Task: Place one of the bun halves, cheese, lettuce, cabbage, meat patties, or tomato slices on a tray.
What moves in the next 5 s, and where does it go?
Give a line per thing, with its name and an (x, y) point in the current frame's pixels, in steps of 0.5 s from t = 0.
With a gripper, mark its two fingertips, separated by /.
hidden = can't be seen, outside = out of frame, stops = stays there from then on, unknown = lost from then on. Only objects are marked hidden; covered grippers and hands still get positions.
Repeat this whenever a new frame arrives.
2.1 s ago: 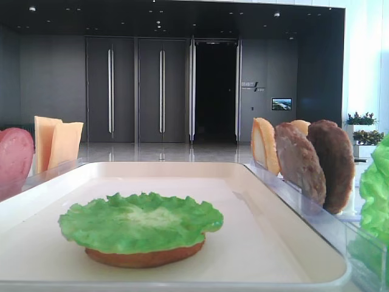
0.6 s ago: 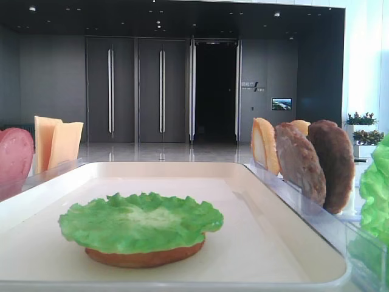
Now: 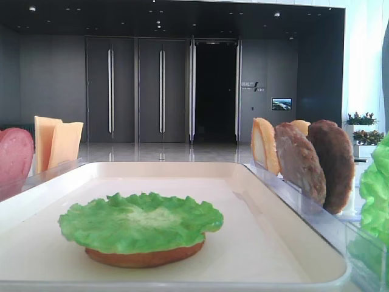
robot's left gripper: outside outside outside outside outside outside outside outside outside outside/(47, 94) outside/(41, 118)

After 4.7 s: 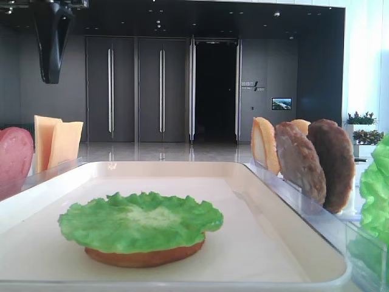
red tomato slice: (11, 165) (11, 165) (11, 165) (11, 165) (11, 165) (11, 165) (11, 165) (11, 165) (18, 145) (38, 97) (33, 73)
robot's left gripper: outside/(44, 109) outside/(42, 135) outside/(53, 173) outside/(57, 171) outside/(55, 172) outside/(50, 190) outside/(30, 189) outside/(5, 182) outside/(1, 168) (37, 82)/(42, 82) (34, 70)/(39, 71)

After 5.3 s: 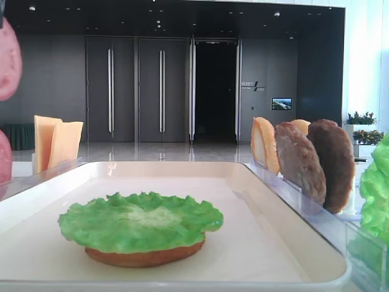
red tomato slice: (2, 58) hidden hidden (76, 30) (147, 45) (150, 114) (170, 143) (169, 151) (162, 158) (160, 160) (160, 160)
robot's left gripper: outside outside outside outside (158, 13)/(165, 5) (176, 119)/(183, 112) (214, 162)/(220, 156) (206, 170)/(213, 163) (194, 181)/(201, 175) (192, 183)/(198, 177) (192, 183)/(198, 177)

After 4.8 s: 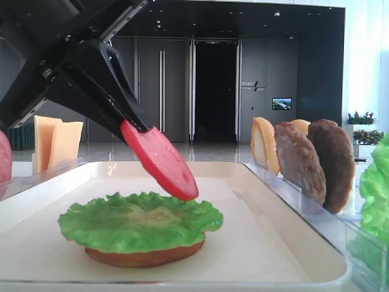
red tomato slice: (160, 160) (159, 161) (158, 173) (159, 174) (156, 178) (147, 192) (138, 207) (136, 210) stops
robot's left gripper: (192, 183)/(198, 177) (191, 184)/(198, 178) (191, 201)/(197, 195) (191, 204)/(198, 198) (182, 211)/(199, 197) (143, 241)/(188, 208) (111, 263)/(184, 213) outside/(173, 224) (71, 225)/(176, 165) (57, 88)/(124, 75) (41, 53)/(99, 48)

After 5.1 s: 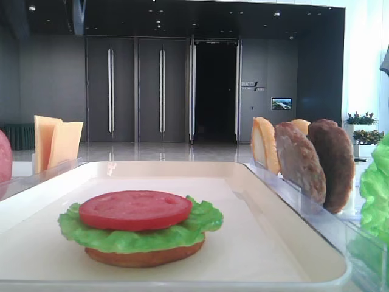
robot's left gripper: (20, 55)/(77, 52) outside outside outside stops

